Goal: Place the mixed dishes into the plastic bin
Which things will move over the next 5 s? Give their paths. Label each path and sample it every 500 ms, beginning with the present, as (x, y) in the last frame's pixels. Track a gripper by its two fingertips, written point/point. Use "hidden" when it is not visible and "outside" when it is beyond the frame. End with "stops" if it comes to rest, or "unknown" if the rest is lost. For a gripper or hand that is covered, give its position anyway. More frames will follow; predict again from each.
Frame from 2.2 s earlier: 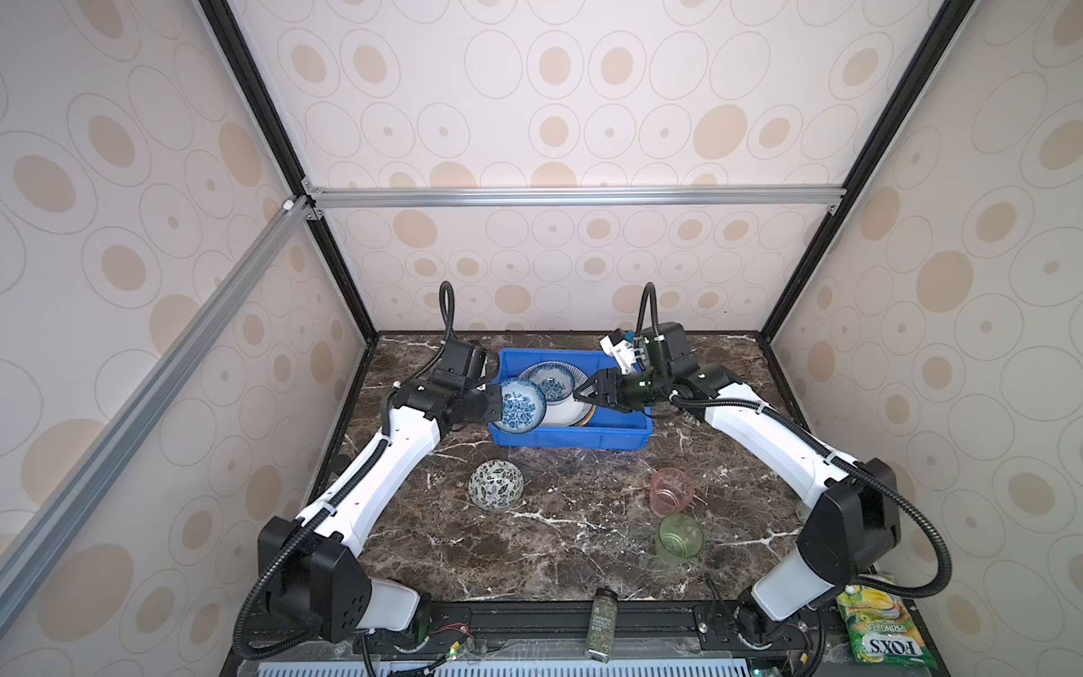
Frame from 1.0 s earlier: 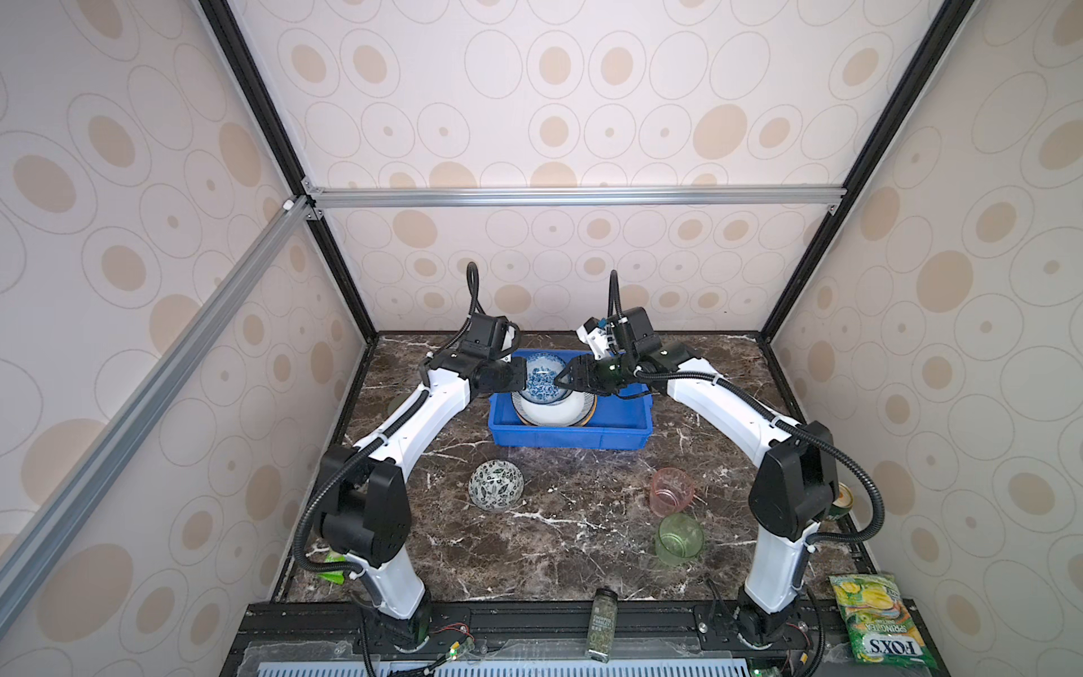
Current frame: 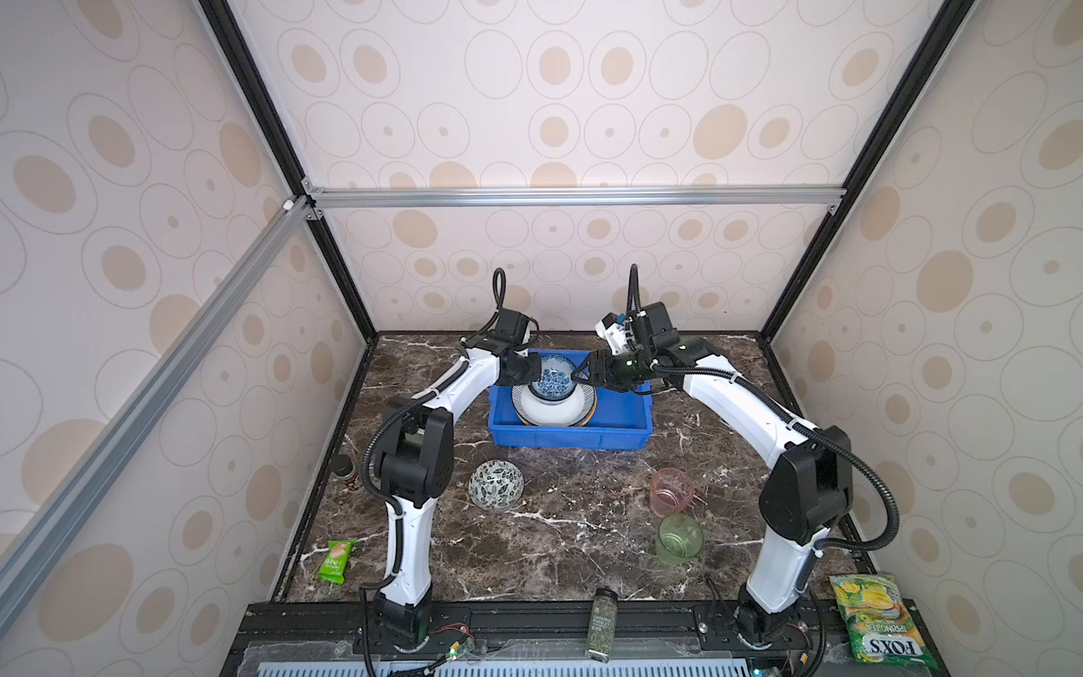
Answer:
robot's left gripper: (531, 374)/(533, 374) (529, 378)/(532, 378) (525, 377)/(536, 377) (509, 369)/(524, 368) (481, 422)/(498, 422) (464, 452)/(485, 451) (458, 475)/(482, 472) (464, 486)/(486, 483) (480, 485)/(485, 485) stops
robot's right gripper: (572, 374)/(588, 377) (574, 377)/(590, 380) (578, 381)/(594, 384) (581, 388)/(597, 389) (581, 401)/(598, 404) (587, 402)/(604, 404) (599, 404)/(619, 406) (607, 412)/(629, 412) (614, 417)/(637, 418) stops

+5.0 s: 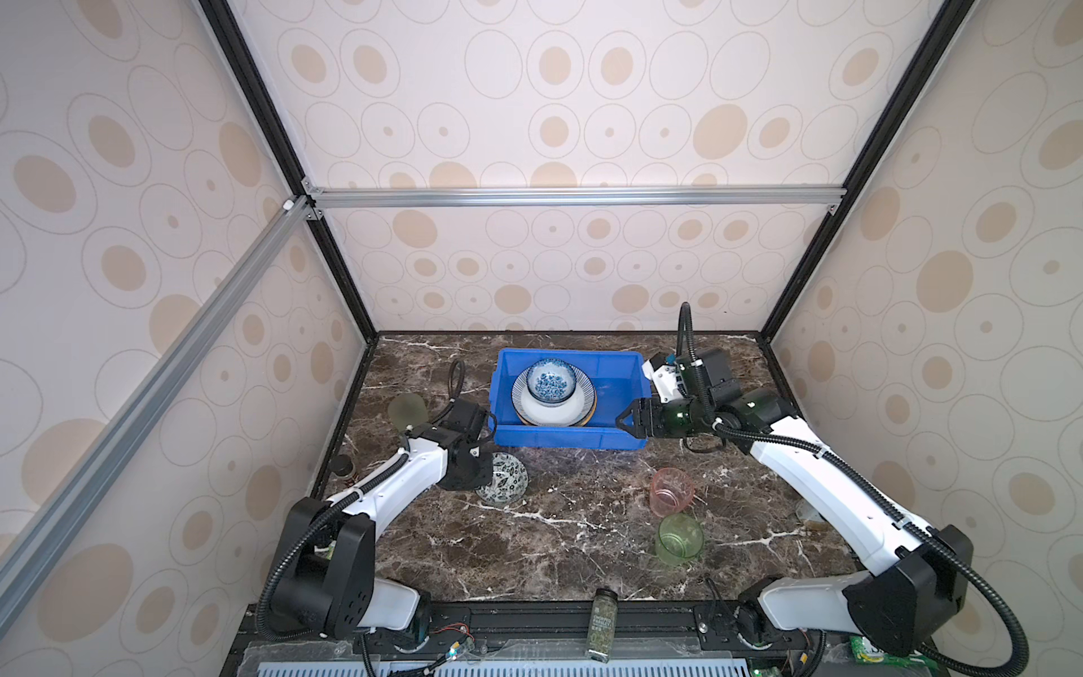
black and white patterned bowl: (501, 479) (508, 447) (517, 416) (529, 396) (541, 381) (547, 375) (550, 377) stops
robot's left gripper: (478, 482)/(481, 481) (485, 449)/(487, 449) (493, 417)/(496, 417) (508, 398)/(511, 398) (521, 380)/(524, 380) (527, 371)/(529, 371) (530, 377)/(533, 377) stops

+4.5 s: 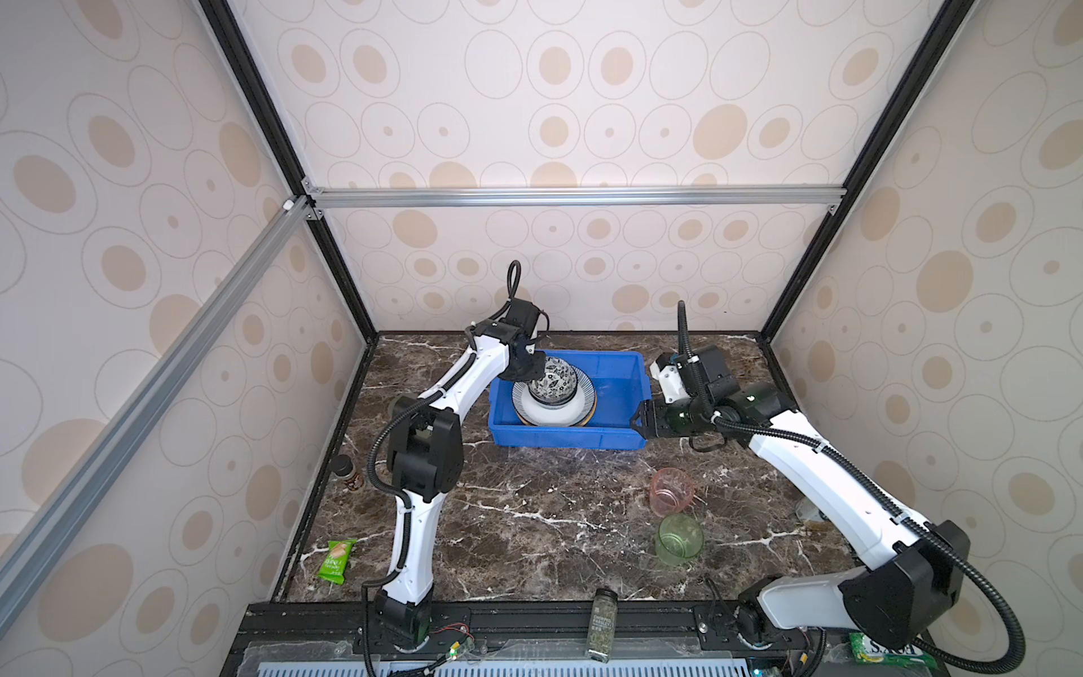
pink translucent cup: (670, 494) (670, 494) (670, 494) (670, 494) (670, 494) (670, 494) (670, 494) (670, 494) (669, 494) (663, 490) (658, 474)
robot's left gripper: (531, 376)/(533, 376) (531, 377)/(537, 377) (530, 379)/(535, 379) (530, 383)/(534, 383) (529, 381)/(535, 382) (518, 351)/(530, 352) (497, 384)/(510, 385) (487, 417)/(500, 419) stops
robot's right gripper: (631, 420)/(656, 419) (633, 420)/(659, 418) (638, 420)/(664, 418) (640, 424)/(666, 423) (640, 426)/(667, 424) (654, 437)/(683, 436) (670, 456)/(699, 455) (681, 463)/(706, 464) (681, 479)/(696, 480) (682, 477)/(682, 477) (680, 461)/(681, 461)

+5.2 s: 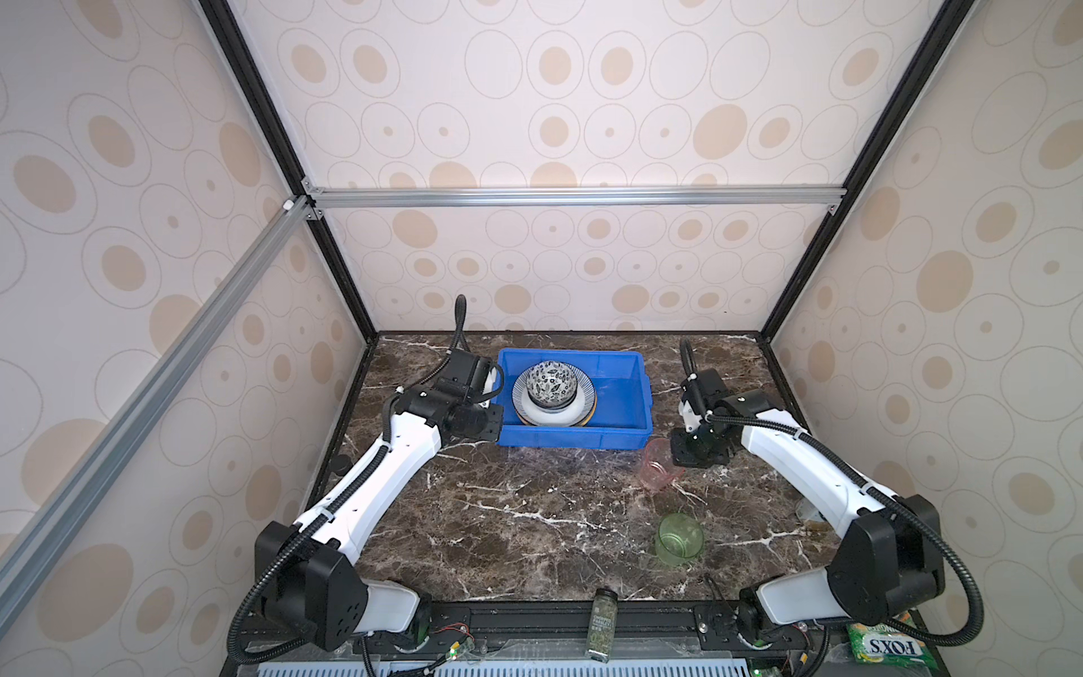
pink translucent cup: (657, 465) (645, 416) (624, 387) (609, 371) (607, 370) (613, 376) stops
robot's right gripper: (680, 458)/(681, 458) (666, 412)/(666, 412) (642, 379)/(643, 379) (625, 362)/(626, 362) (624, 361)/(624, 361) (631, 370)/(632, 370) (632, 368)/(633, 368) (632, 371)/(637, 372) (624, 370)/(637, 371) (630, 355)/(644, 357) (647, 378)/(663, 381)

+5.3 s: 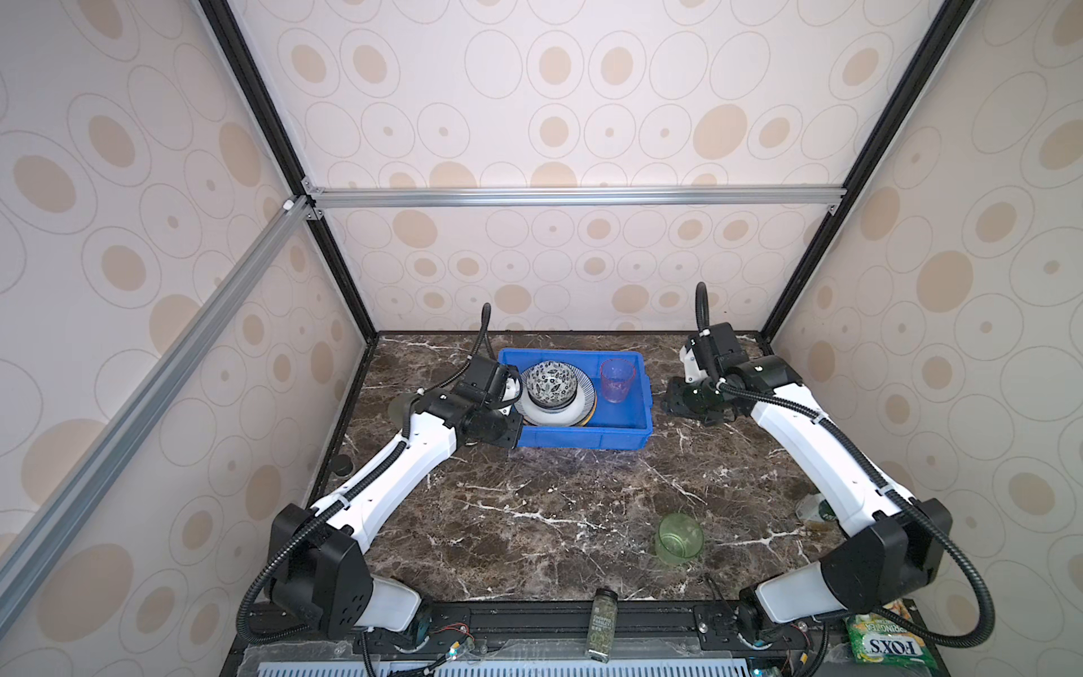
green translucent cup: (679, 540) (679, 540) (679, 540) (679, 540) (679, 540) (678, 540) (675, 534) (668, 507) (656, 460) (642, 406) (639, 375)
robot's right gripper: (662, 401)/(678, 404) (691, 449)/(707, 452) (706, 511)/(720, 513) (691, 543)/(705, 544) (693, 534)/(708, 535) (692, 527)/(700, 528) (689, 530)/(694, 530) (689, 513)/(690, 513) (674, 456)/(675, 456) (658, 407)/(659, 407) (657, 371)/(658, 371)

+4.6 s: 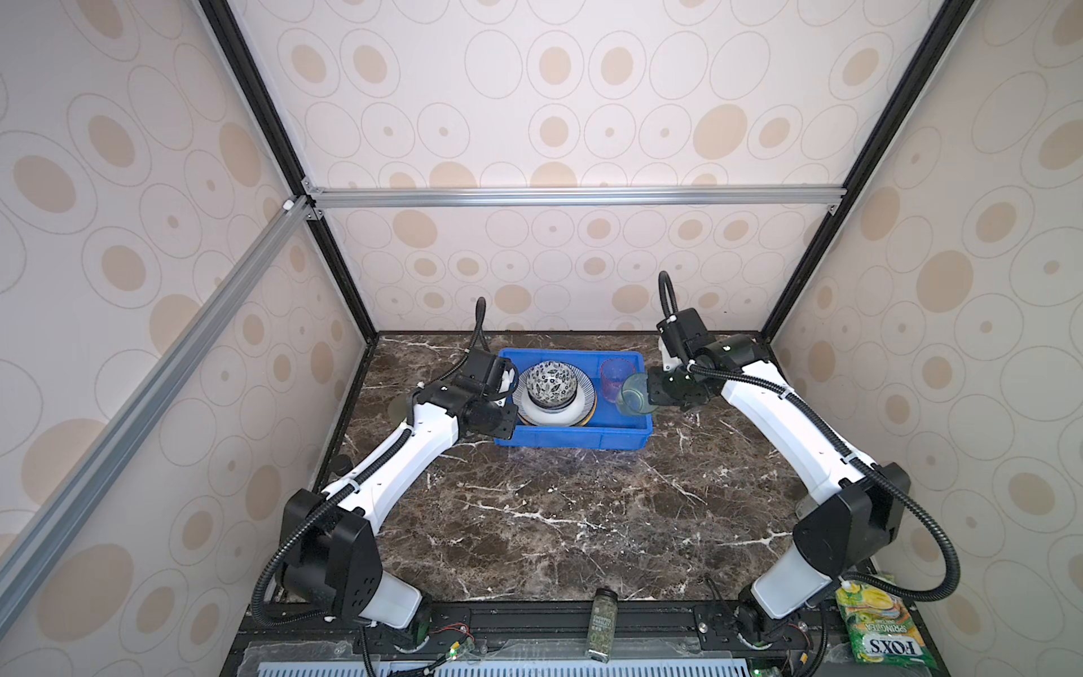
green translucent cup: (640, 394) (638, 370) (632, 363) (623, 359) (621, 360) (622, 370) stops
robot's left gripper: (498, 421)/(510, 423) (493, 414)/(506, 416) (489, 411)/(502, 413) (485, 410)/(497, 412) (480, 419)/(493, 421) (477, 419)/(490, 421) (477, 419)/(490, 421) (476, 419)/(490, 421) (454, 419)/(472, 419) (413, 421)/(433, 413) (394, 425)/(412, 414)
robot's right gripper: (657, 392)/(658, 392) (655, 368)/(656, 368) (643, 359)/(644, 359) (640, 354)/(641, 354) (640, 349)/(641, 349) (641, 361)/(642, 362) (635, 367)/(641, 367) (626, 360)/(641, 362) (631, 332)/(647, 335) (630, 354)/(647, 356) (643, 378)/(662, 377)

